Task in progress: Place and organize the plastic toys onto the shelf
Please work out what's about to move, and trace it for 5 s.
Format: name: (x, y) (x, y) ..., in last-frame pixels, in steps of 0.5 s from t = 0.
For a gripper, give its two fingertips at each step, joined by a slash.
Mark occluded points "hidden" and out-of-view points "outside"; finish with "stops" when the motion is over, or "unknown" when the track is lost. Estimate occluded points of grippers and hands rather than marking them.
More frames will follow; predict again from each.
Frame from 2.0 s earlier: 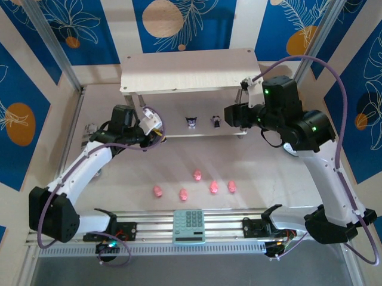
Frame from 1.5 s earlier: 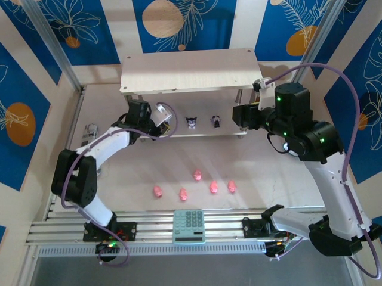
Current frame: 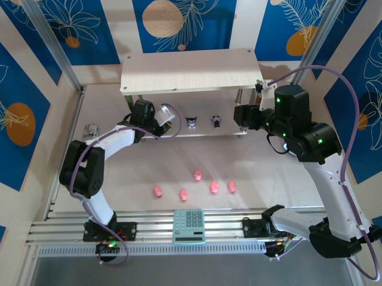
robot's left gripper: (168, 123)/(170, 125) (168, 123)/(170, 126) (168, 123)/(170, 126) (167, 122)/(170, 128) (166, 122)/(170, 129) (163, 125)/(167, 132) (161, 124)/(166, 130) (160, 122)/(166, 130) (160, 123)/(165, 130) (161, 120)/(168, 129) (159, 111)/(166, 120)

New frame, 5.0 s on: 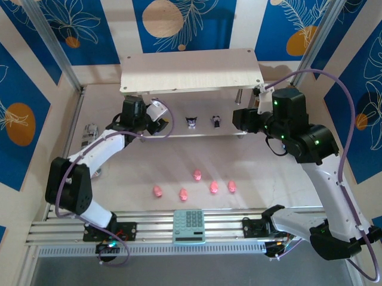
purple figurine: hidden hidden (156, 126) hidden hidden hidden hidden hidden hidden (166, 157) (166, 157)
robot's left gripper: (159, 111)/(166, 120) (141, 116)/(151, 122) (111, 127)/(121, 125) (111, 128)/(120, 126) (108, 129)/(117, 127) (107, 129)/(117, 127) (107, 128)/(116, 126) (107, 128)/(117, 126) (115, 136)/(123, 134) (144, 157)/(154, 159) (160, 154)/(170, 155)
robot's right gripper: (235, 113)/(249, 112) (198, 153)/(207, 144) (168, 150)/(173, 137) (157, 142)/(160, 130) (152, 130)/(155, 119) (152, 132)/(155, 121) (151, 129)/(152, 125) (166, 153)/(167, 150) (172, 143)/(177, 136) (185, 134)/(195, 127) (208, 133)/(219, 127)

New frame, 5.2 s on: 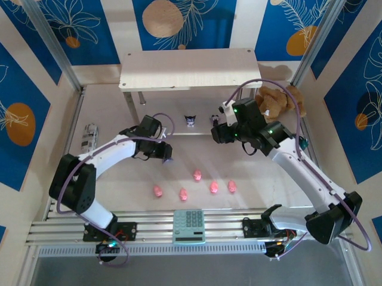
purple figurine: (166, 157) (166, 157) (166, 157) hidden (180, 139) (187, 143) (188, 148) (188, 149) (188, 150) (189, 147) (192, 139)
robot's left gripper: (163, 154)/(170, 154) (159, 153)/(170, 154) (161, 158)/(171, 158) (166, 157)/(172, 158) (180, 139)/(184, 145) (186, 146)/(188, 152) (187, 151)/(188, 158) (187, 151)/(188, 158) (187, 151)/(188, 158) (187, 140)/(189, 150) (177, 116)/(180, 115)
robot's right gripper: (215, 132)/(227, 126) (220, 131)/(232, 127) (222, 129)/(234, 126) (220, 133)/(231, 129) (209, 142)/(216, 142) (196, 144)/(202, 148) (191, 140)/(197, 144) (187, 144)/(192, 147) (187, 146)/(188, 147) (190, 140)/(192, 140) (197, 130)/(198, 130)

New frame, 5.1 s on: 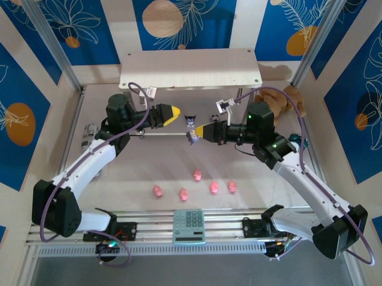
purple figurine: (192, 138) (190, 128) (189, 121) (190, 119) (188, 119) (189, 117) (180, 127) hidden hidden hidden hidden
robot's left gripper: (178, 115)/(180, 112) (183, 118)/(182, 113) (188, 117)/(186, 113) (190, 119)/(188, 116) (190, 118)/(188, 115) (188, 120)/(188, 119) (179, 119)/(181, 120) (161, 130)/(164, 132) (163, 128)/(165, 131) (163, 123)/(165, 127) (161, 120)/(163, 124)
robot's right gripper: (197, 130)/(198, 129) (197, 119)/(198, 118) (193, 115)/(195, 115) (194, 112)/(195, 112) (191, 112)/(193, 112) (190, 114)/(194, 114) (224, 110)/(232, 108) (230, 111)/(240, 110) (232, 110)/(242, 109) (230, 109)/(240, 109) (229, 109)/(238, 109)

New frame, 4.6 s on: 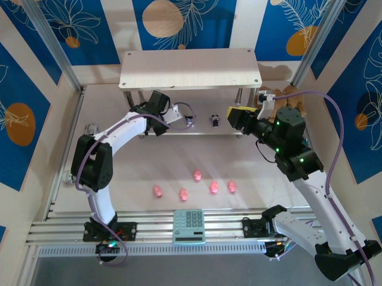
robot's left gripper: (163, 122)/(164, 126) (161, 119)/(163, 123) (160, 117)/(162, 122) (161, 118)/(163, 123) (160, 117)/(164, 123) (160, 117)/(164, 124) (160, 117)/(164, 124) (160, 116)/(164, 124) (160, 118)/(164, 126) (159, 117)/(164, 127) (155, 116)/(161, 127)

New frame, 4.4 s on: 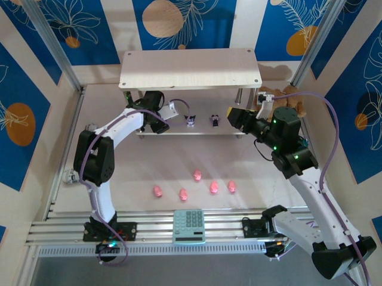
robot's left gripper: (159, 117)/(164, 127) (157, 116)/(162, 127) (153, 115)/(160, 126) (153, 117)/(159, 128) (152, 118)/(158, 130) (148, 117)/(155, 129) (148, 130)/(156, 136) (150, 136)/(159, 140) (146, 138)/(157, 141) (144, 138)/(155, 142) (142, 134)/(154, 138)
robot's right gripper: (230, 109)/(239, 110) (230, 109)/(239, 110) (230, 109)/(239, 110) (230, 109)/(239, 111) (230, 109)/(239, 111) (231, 110)/(240, 111) (235, 133)/(244, 135) (227, 189)/(237, 190) (232, 185)/(240, 186) (227, 186)/(236, 187) (231, 173)/(234, 173)

